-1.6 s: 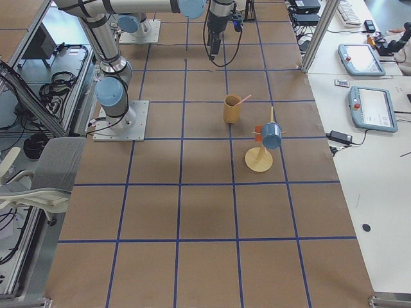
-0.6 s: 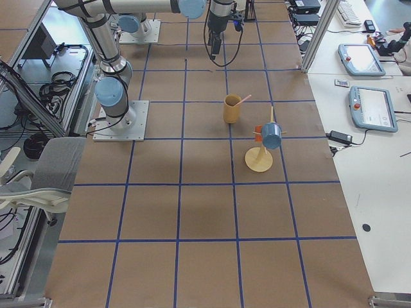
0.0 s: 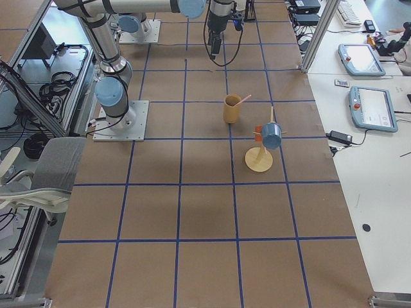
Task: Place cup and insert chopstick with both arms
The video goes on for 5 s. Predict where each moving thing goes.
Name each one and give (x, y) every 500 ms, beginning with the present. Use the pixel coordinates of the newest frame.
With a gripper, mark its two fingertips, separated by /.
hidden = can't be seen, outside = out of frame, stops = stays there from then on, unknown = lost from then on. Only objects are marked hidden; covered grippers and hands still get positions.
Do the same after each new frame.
robot's left gripper: outside outside outside outside outside outside (215, 10)/(213, 17) (214, 18)/(213, 24) (215, 23)/(214, 26) (214, 25)/(214, 26) (216, 29)/(216, 29)
robot's right gripper: (210, 46)/(212, 59) (210, 46)/(212, 59) (210, 45)/(212, 58) (211, 45)/(213, 58) (215, 47)/(217, 59) (228, 56)/(229, 69) (240, 77)/(239, 92) (244, 87)/(242, 101) (247, 90)/(245, 102) (248, 94)/(247, 99) (249, 97)/(248, 103)

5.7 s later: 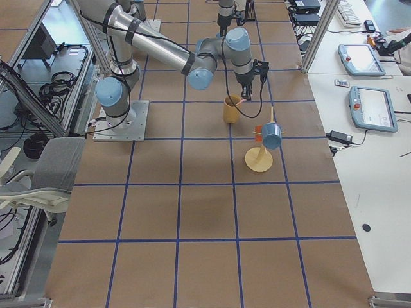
light blue cup: (222, 40) hidden hidden (225, 64) stops
pink chopstick: (239, 103) (239, 103) (239, 104) (238, 104) (240, 103) (240, 89) (241, 75) (239, 64) (237, 55) (235, 47) (235, 45)
robot's left gripper: (222, 42)/(222, 43) (230, 48)/(230, 48) (230, 54)/(230, 55) (226, 59)/(226, 60) (224, 60)/(225, 63) (225, 53)/(227, 63) (232, 44)/(231, 53) (239, 25)/(237, 34) (240, 13)/(237, 19) (234, 9)/(230, 15) outside
robot's right gripper: (250, 95)/(249, 100) (250, 95)/(249, 100) (250, 96)/(249, 100) (249, 96)/(249, 98) (254, 93)/(254, 94) (255, 84)/(254, 86) (256, 64)/(256, 66) (255, 46)/(255, 48) (250, 34)/(250, 35) (248, 34)/(248, 35) (247, 30)/(247, 31)

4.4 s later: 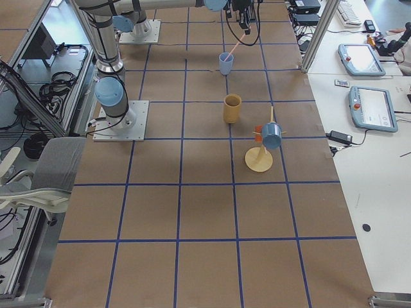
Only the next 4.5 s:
pink chopstick: (235, 47) (235, 45) (234, 44) (232, 44) (232, 49) (232, 55) stops
robot's left gripper: (235, 10)/(230, 16) outside/(221, 0) outside outside outside outside stops
robot's right gripper: (248, 34)/(248, 35) (248, 31)/(247, 32) (246, 28)/(245, 29) (242, 29)/(241, 30) (241, 31)/(241, 32) (241, 32)/(240, 35) (242, 26)/(238, 37) (238, 32)/(233, 43) (230, 43)/(229, 55) (220, 45)/(221, 58)

